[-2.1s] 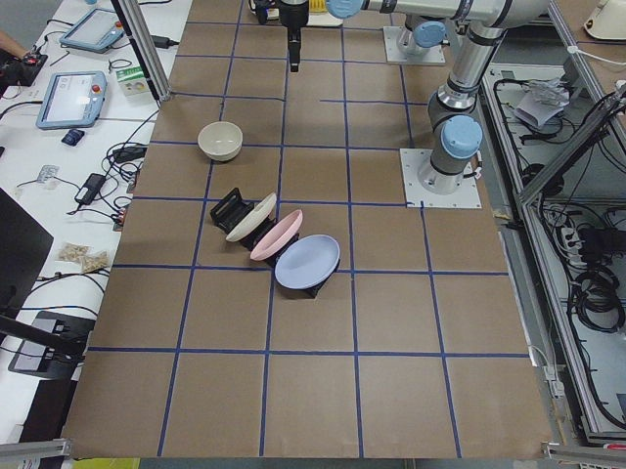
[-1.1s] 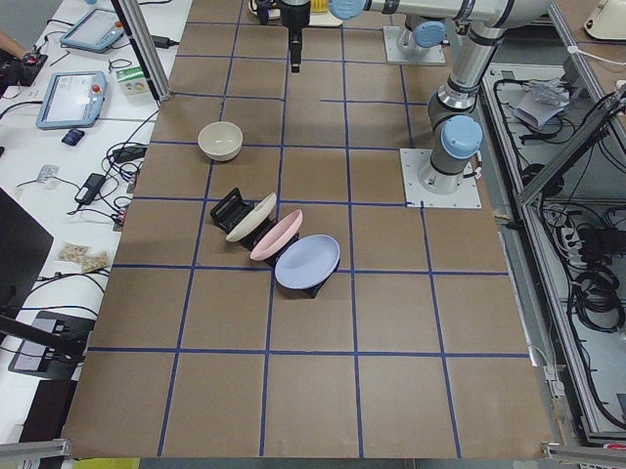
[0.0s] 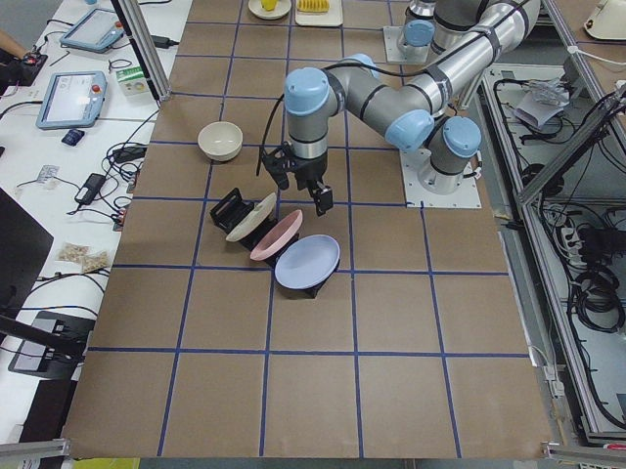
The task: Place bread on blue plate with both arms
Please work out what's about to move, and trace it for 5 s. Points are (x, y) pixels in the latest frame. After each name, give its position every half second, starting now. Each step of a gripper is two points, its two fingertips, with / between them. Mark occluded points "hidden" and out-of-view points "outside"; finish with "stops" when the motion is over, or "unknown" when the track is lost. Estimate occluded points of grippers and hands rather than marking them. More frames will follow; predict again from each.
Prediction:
blue plate: (307, 262) (307, 262) (307, 262) (308, 263) (310, 264) (313, 259) (321, 238) (328, 217) (312, 166) (290, 107) (290, 97)
right gripper: (320, 215)/(330, 207) (330, 250)/(340, 243) (341, 286)/(350, 280) (342, 291)/(350, 285) (340, 288)/(347, 283) (340, 279)/(346, 275) (345, 259)/(350, 254) (349, 238)/(355, 234) (328, 187)/(334, 183) (300, 128)/(306, 126) (301, 115)/(307, 113)

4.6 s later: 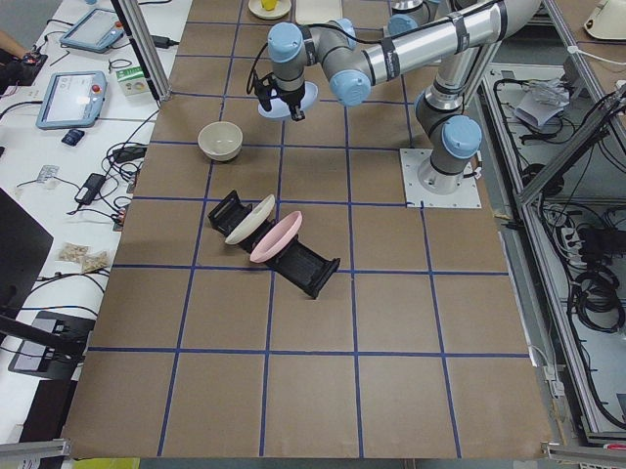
yellow ridged bread: hidden hidden hidden hidden (292, 1) hidden hidden hidden hidden (299, 94) (299, 96)
right gripper: (296, 120)/(302, 118) (302, 115)/(307, 113) (307, 109)/(312, 107) (307, 107)/(313, 104) (302, 107)/(308, 104) (297, 98)/(302, 93) (295, 87)/(298, 81) (295, 82)/(297, 77) (295, 77)/(296, 73) stops

